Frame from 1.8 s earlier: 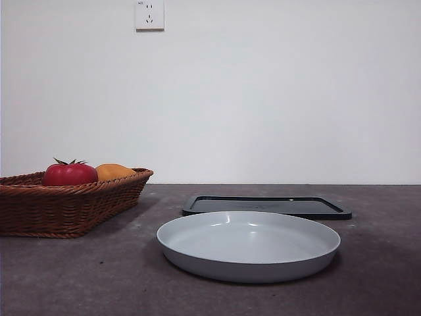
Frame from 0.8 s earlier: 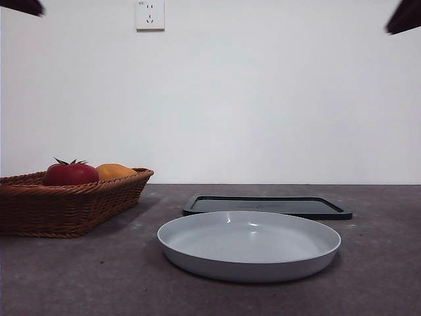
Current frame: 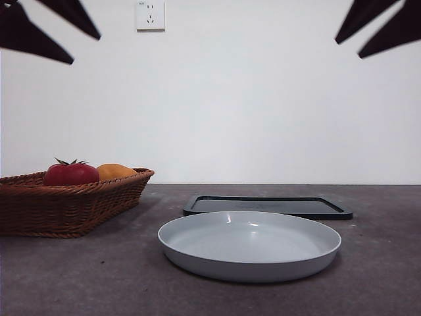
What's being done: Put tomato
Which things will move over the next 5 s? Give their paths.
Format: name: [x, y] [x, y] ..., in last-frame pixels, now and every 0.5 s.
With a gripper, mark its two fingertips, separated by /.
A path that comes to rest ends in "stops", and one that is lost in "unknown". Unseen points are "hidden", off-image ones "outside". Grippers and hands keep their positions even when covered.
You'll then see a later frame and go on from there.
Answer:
red tomato: [70, 187] [70, 187] [70, 187] [70, 187] [70, 187] [68, 187] [66, 152] [134, 100] [195, 133] [238, 194] [239, 213]
left gripper: [72, 63]/[99, 38] [57, 73]/[110, 30] [31, 96]/[90, 77] [46, 145]/[102, 134] [48, 177]/[104, 171] [44, 189]/[98, 184] [41, 161]/[97, 161] [110, 116]/[171, 114] [170, 148]/[234, 149] [212, 206]/[278, 214] [213, 222]/[280, 234]
right gripper: [337, 42]/[360, 56] [318, 29]/[376, 63] stops

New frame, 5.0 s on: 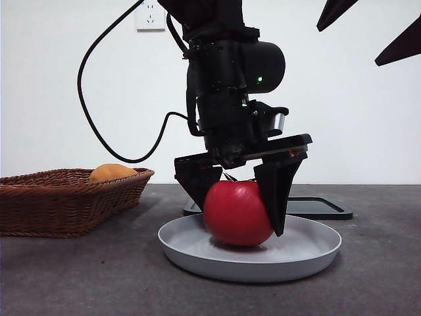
red tomato: [239, 213] [238, 214] [234, 216] [232, 213] [227, 214] [233, 215] [231, 215] [235, 189] [241, 148] [262, 175] [263, 188]
left gripper: [213, 223]/[280, 236] [209, 198]/[281, 202] [152, 67]/[212, 39] [93, 24]/[146, 1] [71, 14]/[122, 0] stops
right gripper: [318, 30]/[377, 64] [318, 30]/[377, 64] [318, 30]/[377, 64] [318, 30]/[377, 64] [318, 30]/[376, 64] [232, 94]/[292, 122] [195, 186]/[257, 191] [203, 194]/[261, 188] [214, 157]/[264, 150] [243, 183]/[282, 176] [242, 183]/[281, 179]

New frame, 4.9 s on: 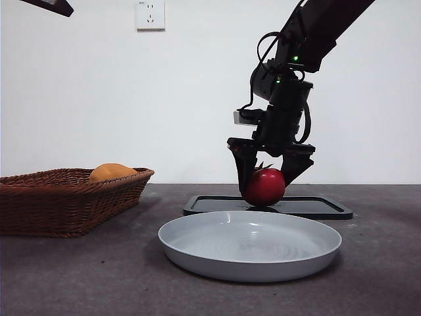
left gripper: [71, 14]/[122, 0] [71, 14]/[122, 0] [71, 14]/[122, 0] [71, 14]/[122, 0] [71, 14]/[122, 0] [71, 14]/[122, 0] outside [81, 1]/[130, 0] outside outside outside
right gripper: [243, 195]/[281, 189] [238, 134]/[282, 138] [291, 38]/[338, 43] [396, 13]/[408, 32] [406, 9]/[420, 38] [389, 8]/[420, 39] outside outside outside outside outside

